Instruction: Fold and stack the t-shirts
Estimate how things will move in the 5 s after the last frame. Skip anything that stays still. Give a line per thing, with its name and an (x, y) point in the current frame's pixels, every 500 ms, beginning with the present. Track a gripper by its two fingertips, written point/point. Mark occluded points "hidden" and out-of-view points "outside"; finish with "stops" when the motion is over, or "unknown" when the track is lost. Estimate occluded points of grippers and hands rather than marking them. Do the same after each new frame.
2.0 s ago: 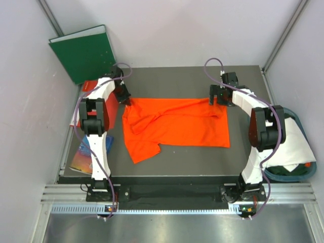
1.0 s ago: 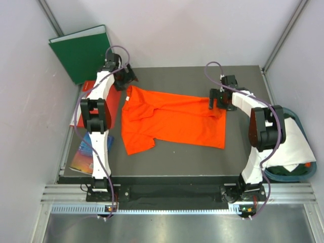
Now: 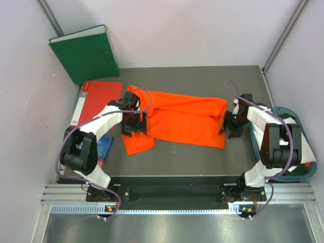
orange t-shirt: (169, 119) (169, 119) (170, 118) (172, 116) (173, 113) (172, 109) stops
robot's left gripper: (132, 136)/(146, 135) (135, 147)/(150, 148) (140, 150)/(146, 151) (136, 142)/(136, 142) (137, 119)/(137, 119) (135, 107)/(135, 107) (137, 105)/(137, 105) (137, 100)/(137, 100) (126, 94)/(141, 95) (128, 96)/(145, 94) (139, 125)/(154, 118)
robot's right gripper: (220, 134)/(229, 137) (220, 150)/(221, 150) (221, 147)/(221, 147) (222, 142)/(222, 142) (220, 128)/(221, 128) (219, 122)/(219, 122) (219, 111)/(219, 111) (215, 105)/(228, 111) (212, 105)/(228, 107) (211, 100)/(227, 99) (216, 98)/(219, 98)

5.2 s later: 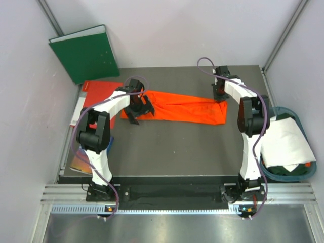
orange t-shirt: (172, 107) (178, 110) (183, 111) (182, 113) (182, 113) (182, 113) (179, 116) (175, 121) stops
robot's left gripper: (139, 124)/(153, 116) (140, 115)/(153, 107) (154, 94)/(166, 86) (151, 116)/(164, 108) (178, 146)/(188, 140) (185, 159)/(193, 155) (179, 160)/(179, 160) (152, 169)/(167, 166) (153, 155)/(168, 159) (161, 160)/(173, 167) (168, 163)/(170, 164)
robot's right gripper: (219, 103)/(219, 103) (221, 114)/(221, 114) (209, 136)/(209, 136) (203, 133)/(217, 130) (207, 122)/(219, 121) (213, 109)/(226, 110) (212, 118)/(224, 119) (204, 122)/(216, 122) (204, 127)/(216, 127) stops

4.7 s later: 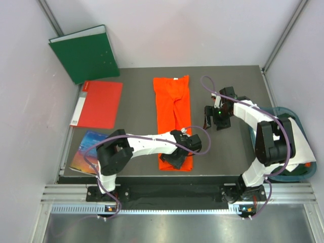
robot's left gripper: (164, 161)/(174, 167) (169, 162)/(169, 162) (163, 163)/(166, 165) (160, 166)/(160, 166) (155, 164)/(155, 164) (147, 158)/(166, 161) (143, 163)/(159, 161) (157, 161)/(160, 160) (160, 166)/(169, 166) (146, 163)/(163, 165) (142, 169)/(158, 164)
robot's right gripper: (204, 129)/(217, 129) (204, 129)/(216, 129) (203, 129)/(216, 129) (203, 129)/(216, 129) (202, 130)/(215, 130) (196, 144)/(209, 145) (184, 158)/(196, 162) (181, 164)/(188, 166) (182, 161)/(182, 161) (184, 164)/(184, 164) (185, 165)/(185, 165)

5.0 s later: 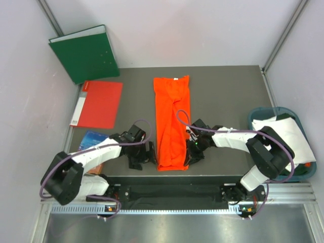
orange t-shirt: (173, 122) (173, 122) (173, 120) (173, 108) (174, 105) (174, 104) (174, 104) (173, 104) (173, 104) (173, 104) (177, 106)
robot's left gripper: (142, 169)/(158, 164) (157, 165)/(164, 163) (160, 161)/(160, 161) (163, 127)/(163, 127) (162, 115)/(163, 115) (155, 117)/(168, 111) (157, 118)/(170, 113) (159, 136)/(171, 132) (168, 132)/(168, 132) stops
robot's right gripper: (185, 165)/(185, 165) (185, 164)/(185, 164) (187, 161)/(187, 161) (189, 127)/(189, 127) (185, 112)/(186, 111) (183, 98)/(196, 99) (188, 106)/(188, 106) (191, 128)/(200, 127) (188, 122)/(197, 121) (187, 122)/(190, 122) (195, 130)/(195, 130)

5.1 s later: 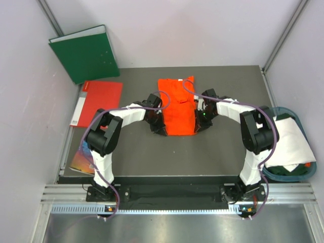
orange t-shirt: (178, 107) (179, 110) (182, 116) (183, 116) (184, 117) (186, 113) (184, 109) (183, 106) stops
robot's left gripper: (167, 135)/(167, 135) (164, 139)/(164, 139) (156, 143)/(166, 141) (168, 147)/(176, 146) (172, 146)/(172, 146) (173, 131)/(173, 131) (173, 107)/(173, 107) (171, 98)/(177, 95) (162, 100)/(174, 94) (163, 98)/(173, 93) (165, 100)/(174, 96)
robot's right gripper: (196, 132)/(196, 132) (198, 135)/(198, 135) (200, 143)/(201, 143) (200, 143)/(201, 143) (200, 145)/(200, 145) (198, 135)/(199, 135) (193, 108)/(194, 108) (194, 98)/(196, 98) (193, 94)/(204, 96) (194, 101)/(201, 102) (192, 103)/(199, 105)

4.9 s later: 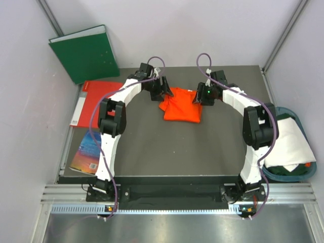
orange t-shirt: (182, 105) (182, 105) (186, 102) (187, 104) (187, 101) (186, 96) (186, 98) (186, 98) (187, 99) (185, 116) (184, 119)
robot's left gripper: (164, 100)/(173, 96) (174, 101)/(175, 100) (179, 97)/(179, 97) (180, 93)/(180, 93) (174, 91)/(174, 91) (170, 88)/(170, 88) (162, 95)/(173, 89) (164, 101)/(175, 95) (177, 105)/(177, 104) (171, 121)/(171, 121) (153, 118)/(167, 115)
robot's right gripper: (194, 102)/(200, 104) (191, 107)/(192, 107) (194, 93)/(194, 93) (193, 103)/(194, 104) (196, 97)/(197, 98) (194, 82)/(198, 83) (196, 89)/(207, 92) (197, 97)/(209, 100) (196, 101)/(197, 101) (196, 119)/(198, 120) (194, 112)/(210, 112)

